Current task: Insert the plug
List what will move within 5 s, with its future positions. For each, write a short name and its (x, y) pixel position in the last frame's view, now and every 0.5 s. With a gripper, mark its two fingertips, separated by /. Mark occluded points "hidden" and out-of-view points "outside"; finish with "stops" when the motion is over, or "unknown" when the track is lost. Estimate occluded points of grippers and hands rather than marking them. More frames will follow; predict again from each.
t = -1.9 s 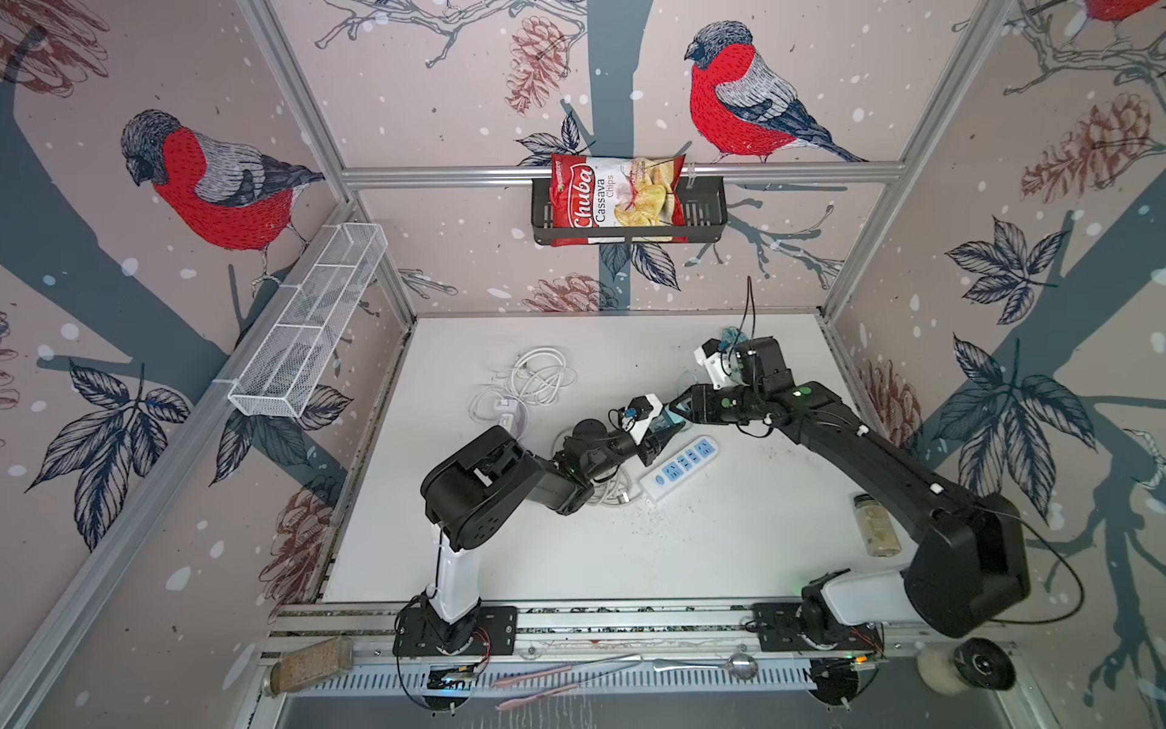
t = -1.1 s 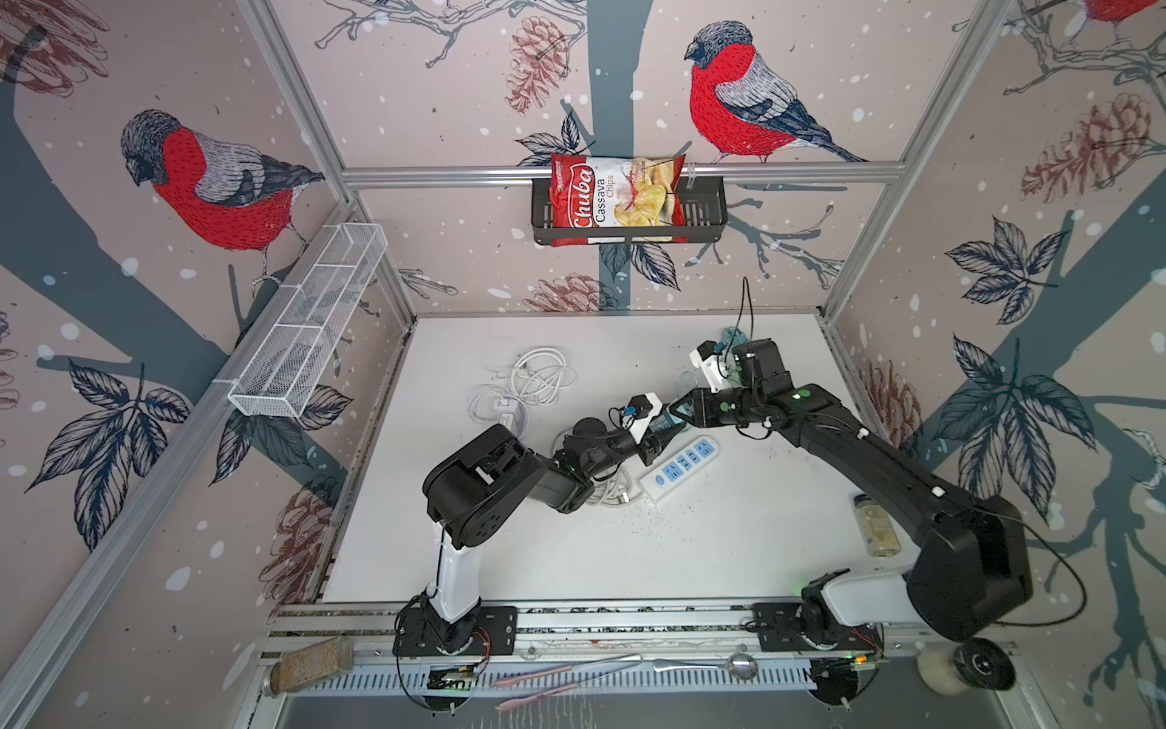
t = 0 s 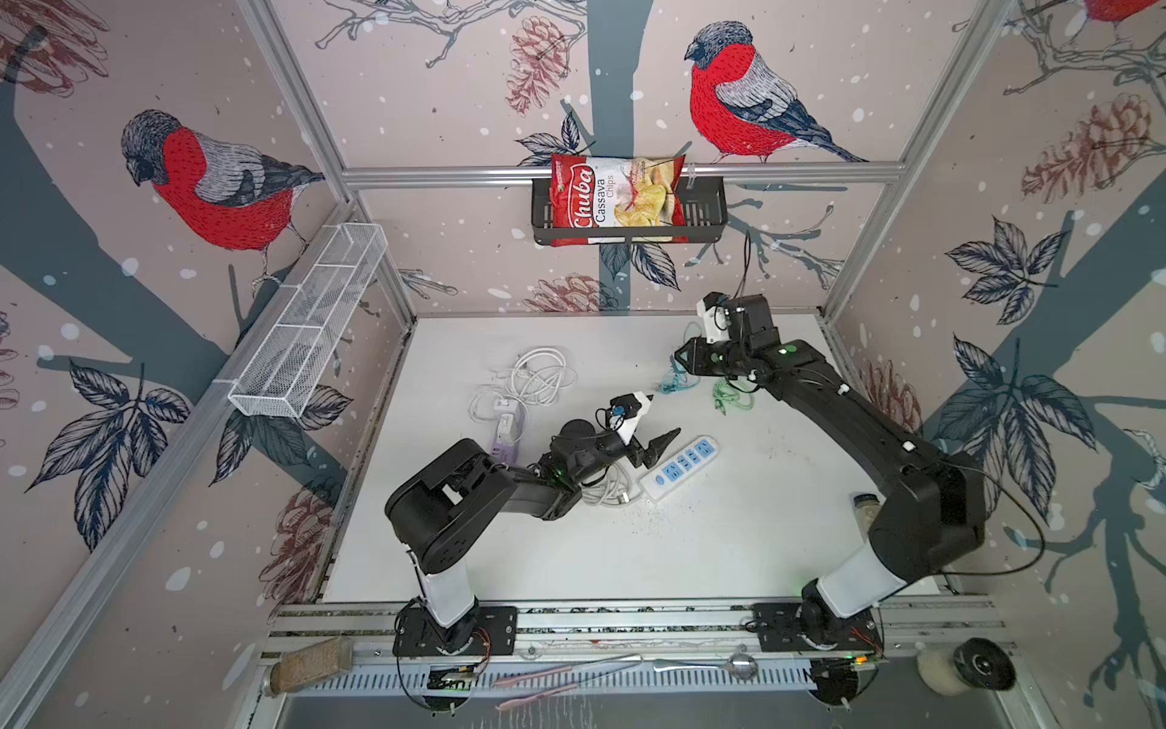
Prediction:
teal plug with cable: (678, 375) (657, 388) (651, 404) (655, 417) (656, 422) stops
robot's left gripper: (654, 398)/(679, 430) (621, 414)/(646, 437) (584, 439)/(610, 458) stops
robot's right gripper: (676, 355)/(686, 356) (658, 367)/(667, 366) (656, 417)/(665, 414) (663, 439)/(673, 436) (666, 453)/(676, 450) (672, 457)/(682, 454) (675, 452)/(686, 449) (678, 445)/(689, 443) (684, 445)/(696, 442) (684, 448)/(695, 445) (678, 454)/(689, 450)

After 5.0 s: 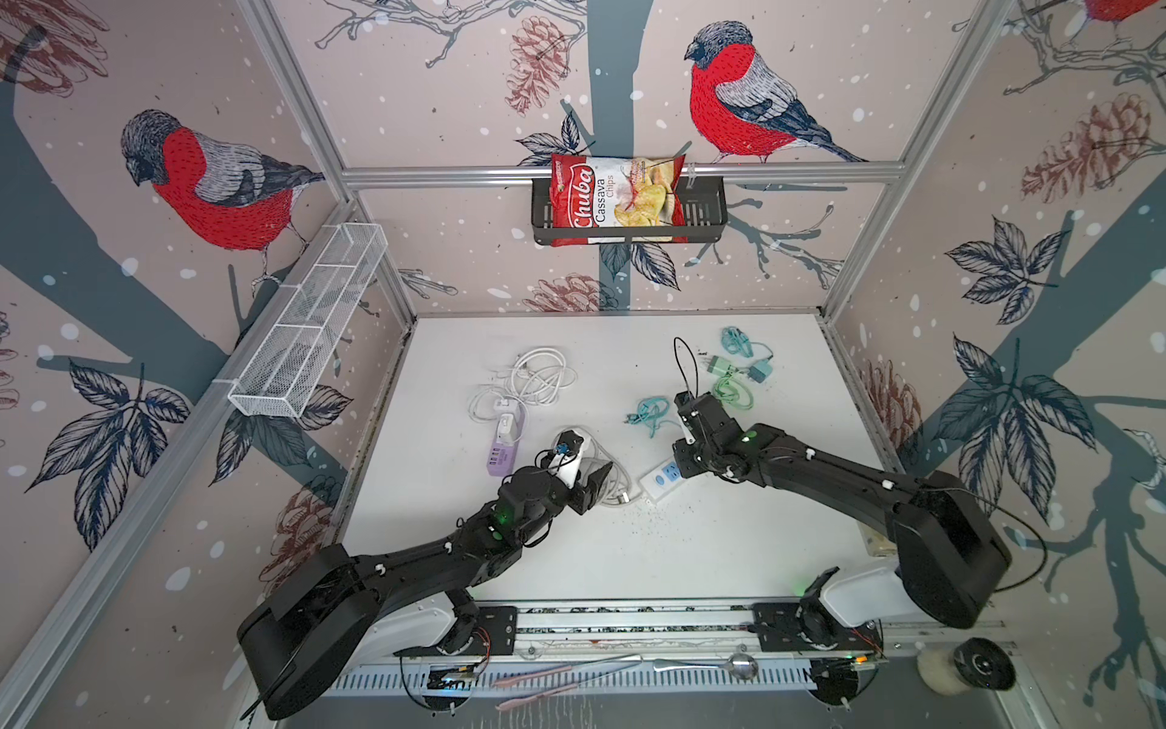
white and blue power strip: (678, 467) (678, 467) (678, 467) (676, 465) (675, 464) (674, 463) (670, 463) (664, 464) (657, 462) (644, 451) (635, 447)
robot's left gripper: (587, 447)/(611, 464) (588, 448)/(611, 465) (590, 446)/(613, 463) (593, 445)/(615, 463) (595, 445)/(617, 462) (596, 445)/(618, 462) (597, 443)/(619, 461) (599, 444)/(621, 461) (599, 443)/(621, 460) (584, 438)/(610, 455) (559, 436)/(592, 453)
robot's right gripper: (678, 454)/(689, 450) (676, 451)/(687, 447) (684, 458)/(695, 454) (680, 452)/(691, 447) (680, 455)/(691, 451) (676, 447)/(686, 442) (676, 451)/(686, 445) (667, 459)/(676, 453) (663, 454)/(672, 450) (639, 443)/(649, 438) (633, 445)/(650, 437)

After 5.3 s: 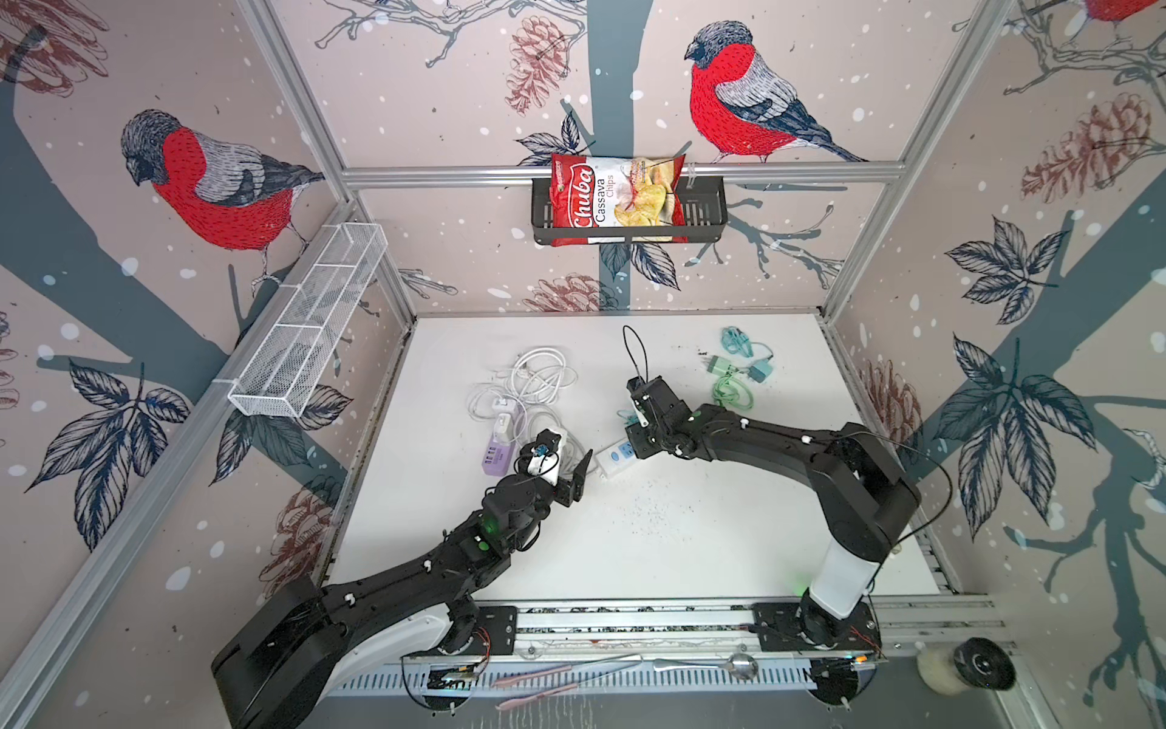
green plug with cable: (731, 385) (731, 385) (731, 385) (731, 385) (730, 389) (728, 413) (730, 446) stops
robot's left gripper: (556, 435)/(590, 451) (564, 417)/(602, 434) (587, 363)/(624, 380) (604, 352)/(639, 370) (615, 335)/(647, 356) (640, 341)/(665, 364) (664, 360)/(683, 385) (684, 385)/(699, 412) (697, 425)/(705, 449) (699, 422)/(708, 446) (703, 415)/(712, 440)
robot's right gripper: (630, 439)/(651, 429) (673, 427)/(700, 421) (729, 365)/(752, 371) (712, 354)/(730, 359) (708, 364)/(725, 369) (697, 394)/(714, 397) (696, 430)/(721, 432) (734, 424)/(761, 433) (756, 418)/(780, 432) stops

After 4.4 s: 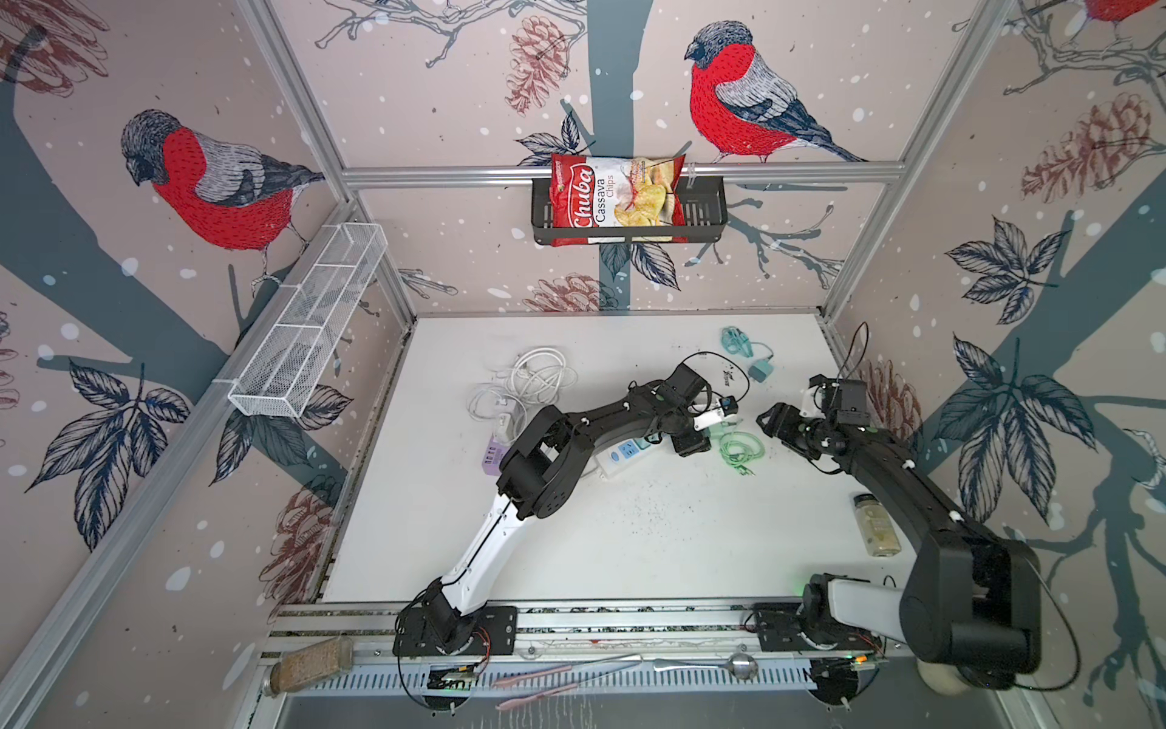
green plug with cable: (734, 445) (735, 444) (736, 443) (735, 433) (736, 416) (740, 424) (727, 423) (721, 432) stops
robot's left gripper: (700, 424)/(708, 448) (701, 416)/(710, 440) (707, 423)/(713, 439) (707, 421)/(713, 437) (723, 401)/(729, 419) (717, 397)/(723, 415) (711, 393)/(718, 411) (704, 405)/(709, 424) (694, 408)/(699, 428) stops
robot's right gripper: (758, 420)/(782, 434) (759, 416)/(782, 430) (763, 414)/(786, 428) (769, 398)/(790, 414) (754, 377)/(769, 390) (725, 393)/(737, 401) (714, 401)/(725, 408) (706, 405)/(716, 410) (699, 414)/(708, 419) stops

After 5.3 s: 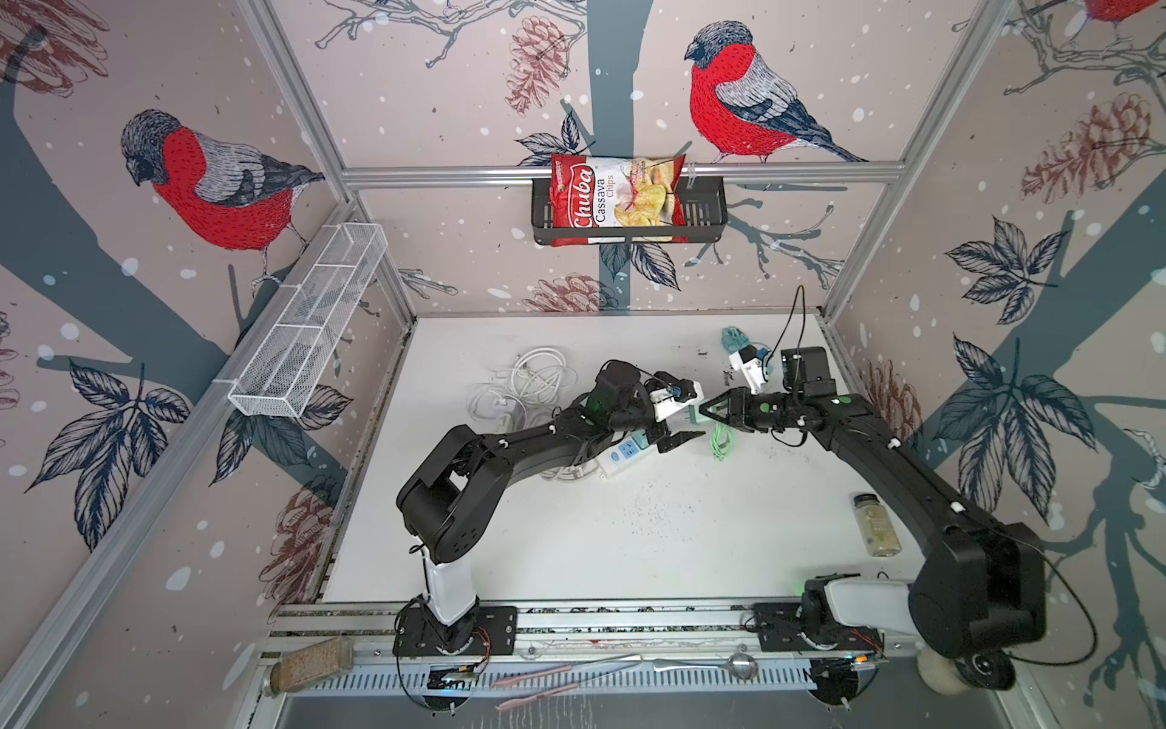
white and blue power strip: (636, 447) (636, 447) (636, 447) (637, 447) (647, 454) (665, 464) (670, 465) (667, 462) (664, 455) stops
green plug with cable: (714, 428) (705, 417) (695, 430) (696, 443) (715, 444) (726, 445) (725, 467) (725, 479) (714, 450) (705, 432) (702, 462)
robot's left gripper: (691, 388)/(704, 432) (641, 372)/(668, 413) (549, 399)/(591, 413) (569, 429)/(595, 435) (593, 451)/(608, 458) (627, 468)/(641, 471) (568, 446)/(582, 448) (551, 448)/(558, 449) (568, 481)/(572, 481) (584, 467)/(592, 467) (569, 452)/(581, 452)
robot's right gripper: (701, 409)/(707, 412) (689, 400)/(697, 400) (662, 415)/(671, 413) (686, 426)/(695, 425) (706, 425)/(715, 426) (715, 411)/(725, 412) (715, 460)/(725, 462) (703, 459)/(712, 462) (673, 405)/(682, 407) (691, 400)/(702, 402) (688, 442)/(699, 443)

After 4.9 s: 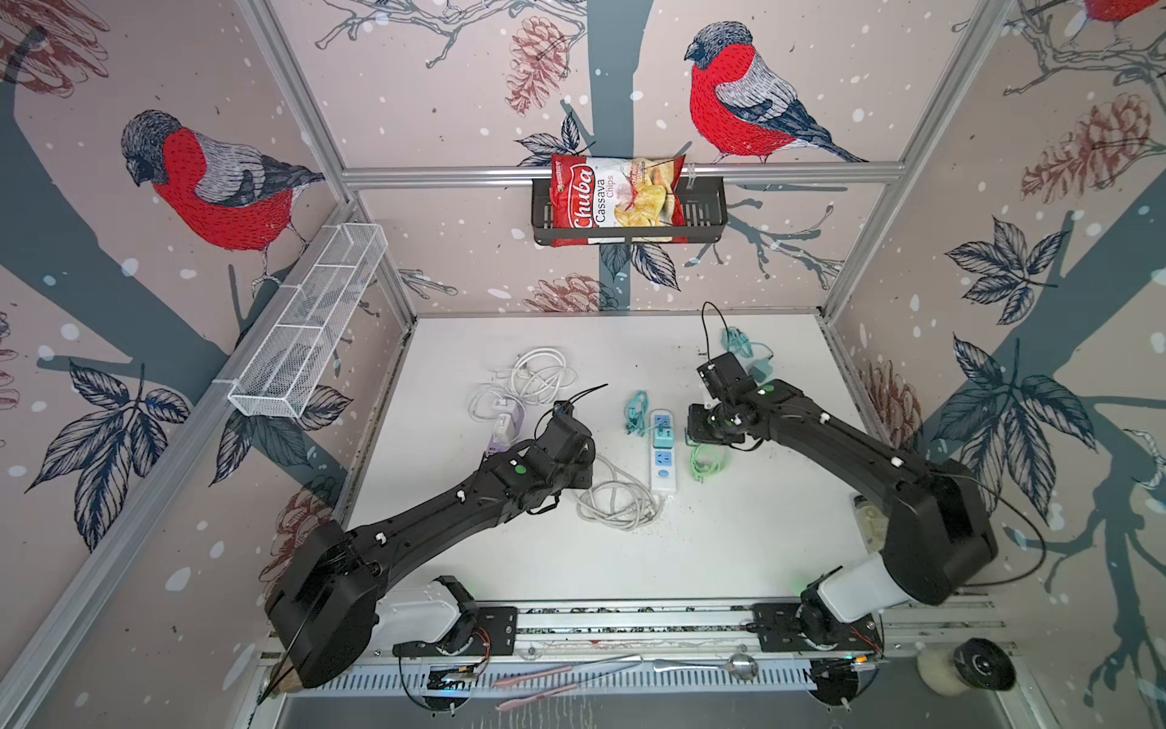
green plug with cable: (705, 456) (693, 477) (683, 477) (681, 475) (681, 474) (681, 474) (681, 474) (681, 476) (675, 471) stops
robot's left gripper: (575, 460)/(586, 460) (569, 430)/(582, 430) (554, 429)/(568, 429) (549, 430)/(563, 430) (548, 431)/(562, 431) (546, 432)/(561, 432) (543, 434)/(559, 434) (541, 432)/(557, 432) (533, 432)/(554, 432) (529, 436)/(555, 434) (549, 441)/(576, 441)
robot's right gripper: (690, 431)/(701, 432) (675, 452)/(687, 453) (667, 453)/(679, 454) (663, 449)/(675, 450) (663, 447)/(675, 448) (664, 447)/(676, 448) (661, 449)/(673, 449) (660, 454)/(672, 454) (656, 447)/(668, 447) (647, 445)/(671, 446) (661, 425)/(690, 429)

